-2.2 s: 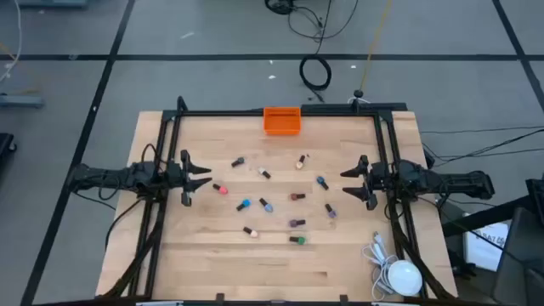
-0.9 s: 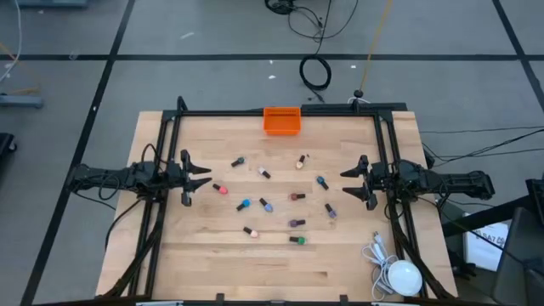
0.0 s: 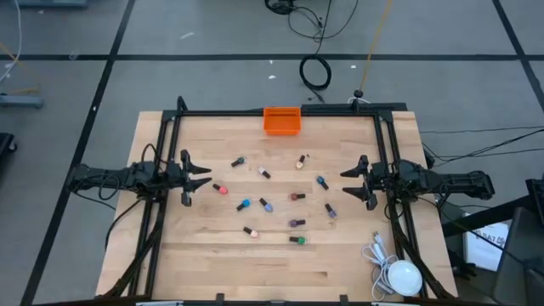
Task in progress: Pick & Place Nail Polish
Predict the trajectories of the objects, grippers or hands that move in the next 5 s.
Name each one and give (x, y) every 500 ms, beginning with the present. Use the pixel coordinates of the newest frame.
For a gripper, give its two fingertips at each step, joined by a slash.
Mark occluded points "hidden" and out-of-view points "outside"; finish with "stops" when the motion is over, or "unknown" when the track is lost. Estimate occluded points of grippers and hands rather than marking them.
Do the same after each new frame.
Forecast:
robot's right gripper: (341, 190)/(339, 178) (341, 190)/(339, 178) (341, 190)/(339, 178) (345, 184)/(341, 174) (344, 176)/(342, 167) (320, 183)/(327, 172) (323, 202)/(330, 192) (326, 208)/(335, 199) (325, 208)/(334, 201) (329, 207)/(331, 205) (314, 198)/(315, 195)

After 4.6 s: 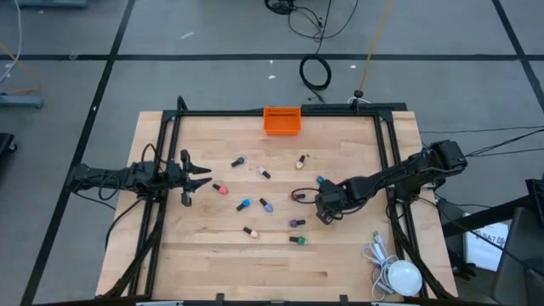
purple nail polish bottle: hidden hidden hidden hidden hidden hidden hidden (296, 186) (279, 134) (285, 116) (285, 118)
robot's right gripper: (329, 205)/(330, 204) (309, 200)/(311, 197) (329, 225)/(327, 210) (336, 218)/(334, 205) (336, 217)/(335, 207) (336, 213)/(336, 211) (315, 214)/(315, 211) (294, 187)/(294, 184) (277, 134)/(278, 132) (284, 120)/(285, 118) (284, 121)/(285, 119)

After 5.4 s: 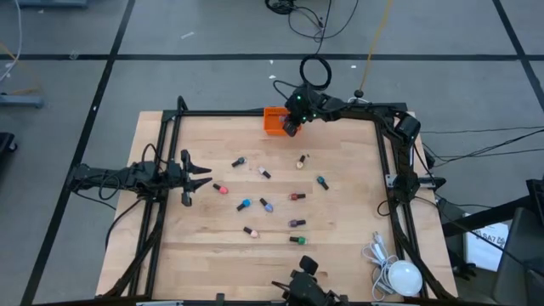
teal blue nail polish bottle: (322, 182) (322, 182) (322, 182) (322, 182) (322, 182) (322, 182) (319, 184) (319, 184) (318, 184) (315, 184) (306, 186)
robot's right gripper: (285, 119)/(288, 116) (279, 122)/(281, 118) (307, 159)/(309, 156) (324, 178)/(326, 175) (321, 187)/(326, 178) (319, 188)/(324, 178) (321, 191)/(325, 183) (322, 190)/(323, 185) (321, 189)/(322, 186) (313, 184)/(314, 182) (305, 190)/(306, 188)

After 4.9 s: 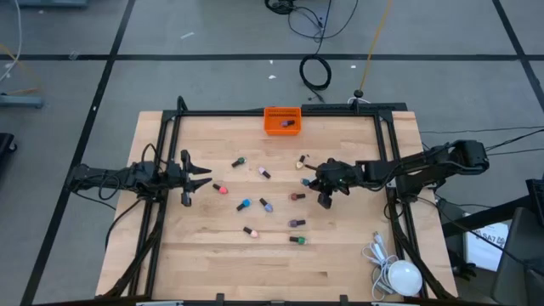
teal blue nail polish bottle: (309, 184) (298, 198) (304, 206) (301, 195) (298, 185) (297, 171) (296, 151) (292, 122) (290, 122) stops
robot's right gripper: (309, 186)/(310, 184) (299, 201)/(298, 198) (306, 207)/(304, 204) (302, 203)/(300, 201) (297, 188)/(297, 185) (297, 177)/(298, 174) (296, 154)/(297, 152) (293, 125)/(295, 123) (288, 117)/(289, 115) (289, 122)/(290, 121) (288, 124)/(289, 122)

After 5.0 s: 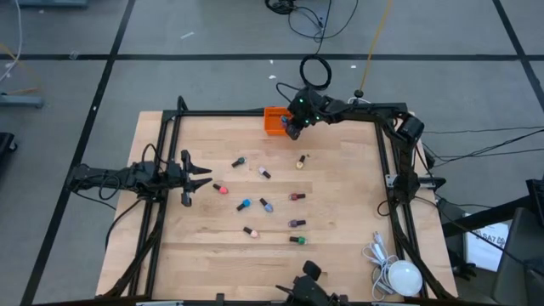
beige nail polish bottle: (300, 162) (300, 162) hidden (318, 162) hidden hidden hidden hidden hidden hidden hidden
robot's right gripper: (288, 124)/(289, 122) (286, 125)/(289, 122) (282, 138)/(284, 134) (296, 165)/(297, 161) (299, 169)/(300, 165) (313, 158)/(315, 153) (316, 164)/(319, 155) (317, 167)/(320, 158) (321, 170)/(324, 162) stops

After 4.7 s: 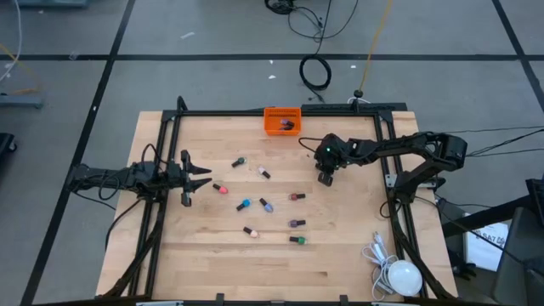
robot's right gripper: (321, 168)/(322, 165) (312, 168)/(313, 165) (294, 167)/(295, 165) (287, 169)/(287, 167) (283, 170)/(283, 168) (284, 185)/(283, 182) (293, 200)/(291, 198) (283, 182)/(283, 179) (299, 146)/(301, 144) (303, 141)/(305, 139) (295, 158)/(295, 155)

